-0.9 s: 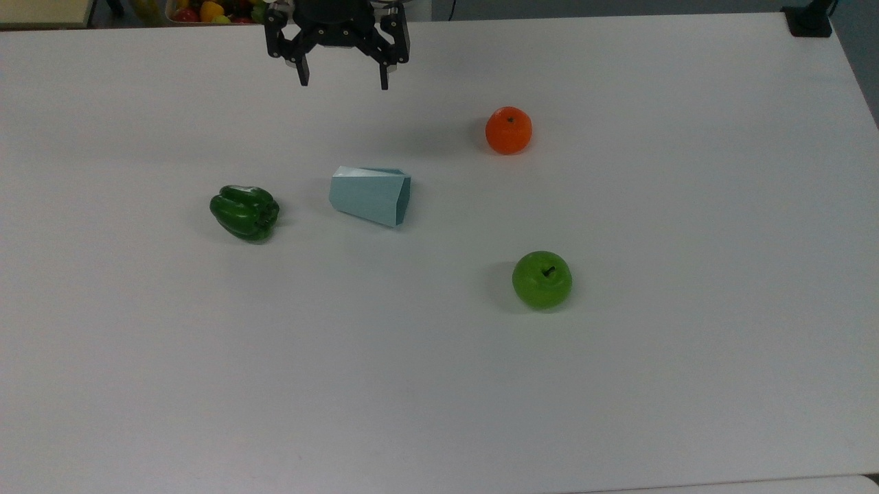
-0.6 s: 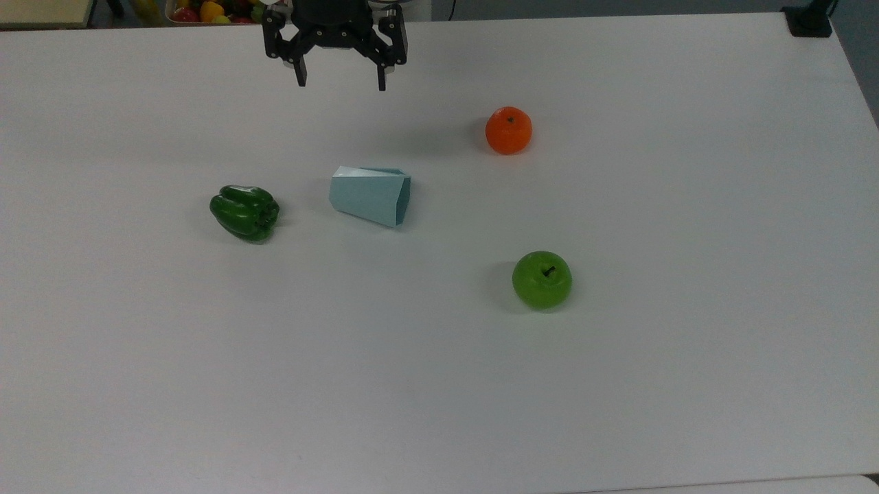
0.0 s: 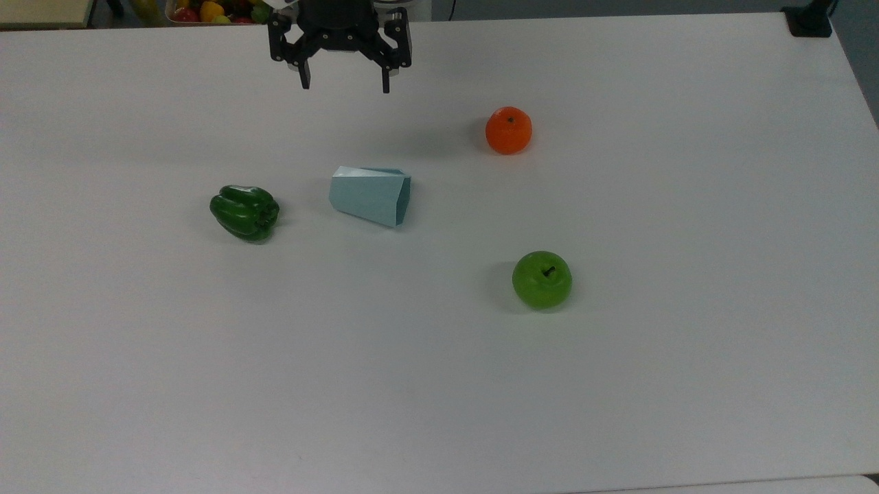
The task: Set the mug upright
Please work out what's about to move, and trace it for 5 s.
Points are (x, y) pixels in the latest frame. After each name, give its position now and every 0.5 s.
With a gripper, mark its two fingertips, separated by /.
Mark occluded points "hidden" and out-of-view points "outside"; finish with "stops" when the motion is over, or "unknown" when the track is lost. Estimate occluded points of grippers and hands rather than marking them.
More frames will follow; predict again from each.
light blue faceted mug: (372, 195) (372, 195) (372, 195) (372, 195) (369, 195) (371, 189) (380, 184) (395, 203) (417, 226) (419, 237) (411, 243)
gripper: (309, 84)/(382, 88) (355, 109)/(423, 121) (374, 155)/(430, 168) (365, 179)/(413, 191) (358, 192)/(392, 200) (361, 199)/(375, 203) (363, 200)/(370, 202) (374, 211)/(382, 214) (386, 239)/(395, 242) (380, 234)/(390, 238) (373, 238)/(382, 242)

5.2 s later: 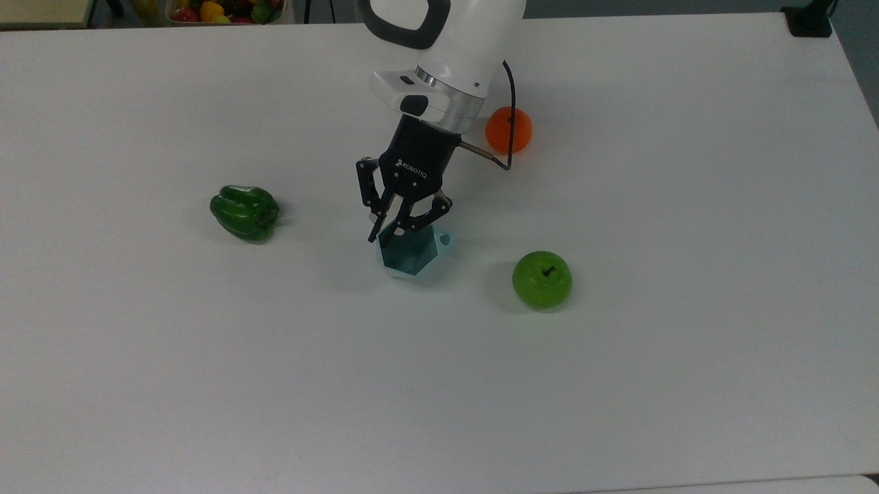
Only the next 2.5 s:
gripper: (373, 242)/(382, 247) (362, 236)/(395, 254) (346, 222)/(403, 253) (337, 204)/(396, 231) (328, 146)/(397, 157) (261, 92)/(335, 100)

